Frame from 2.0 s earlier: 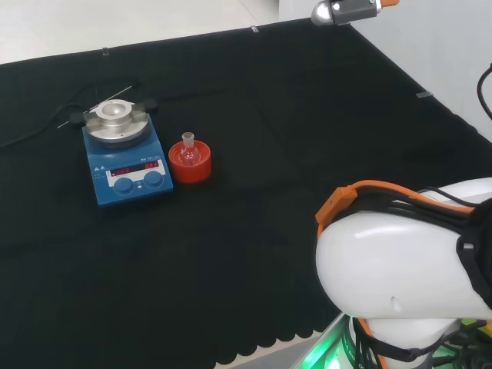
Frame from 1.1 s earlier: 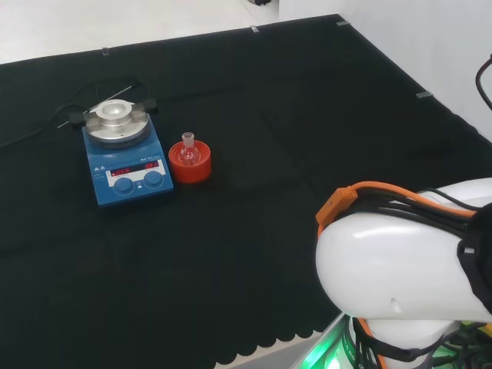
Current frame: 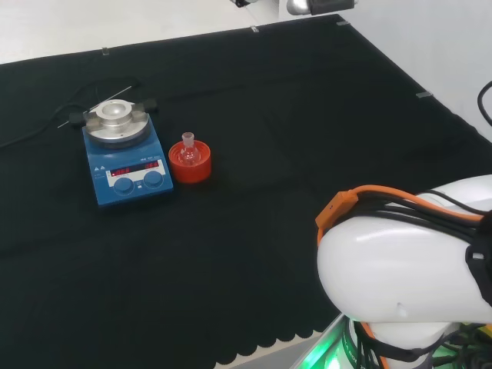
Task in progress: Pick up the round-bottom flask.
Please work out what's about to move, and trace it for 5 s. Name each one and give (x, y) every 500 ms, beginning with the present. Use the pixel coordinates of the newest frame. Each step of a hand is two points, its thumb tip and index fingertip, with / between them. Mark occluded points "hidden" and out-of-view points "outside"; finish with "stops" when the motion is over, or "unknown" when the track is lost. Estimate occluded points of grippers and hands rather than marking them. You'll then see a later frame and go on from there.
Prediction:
black and white robot hand: outside (226, 6)/(242, 0) (228, 10)/(244, 0) (237, 16)/(253, 0) (235, 29)/(251, 3) (227, 44)/(243, 16) (223, 60)/(238, 35) (212, 74)/(227, 49) (201, 81)/(217, 56) (195, 85)/(211, 60) (189, 88)/(206, 65)

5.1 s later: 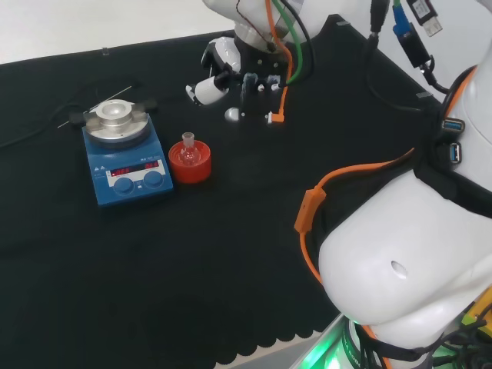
black and white robot hand: (188, 88)/(204, 65) (184, 101)/(200, 78) (189, 104)/(205, 82) (191, 110)/(207, 89) (175, 125)/(188, 103) (170, 134)/(182, 113) (174, 141)/(185, 121) (178, 141)/(189, 121) (181, 147)/(191, 127) (180, 150)/(190, 130) (178, 153)/(188, 133)

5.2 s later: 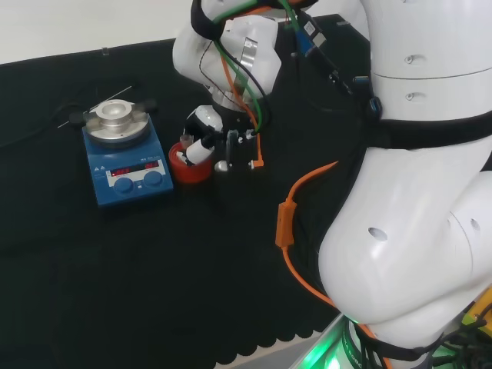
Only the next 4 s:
glass round-bottom flask: (188, 151) (187, 153) (186, 155) (185, 154) (190, 146) (192, 137) (187, 132) (180, 117) (178, 113)
black and white robot hand: (178, 154)/(187, 134) (177, 157)/(184, 138) (177, 158)/(182, 142) (176, 155)/(182, 141) (181, 146)/(186, 133) (184, 136)/(189, 123) (178, 131)/(184, 119) (172, 117)/(177, 103) (169, 112)/(175, 98)

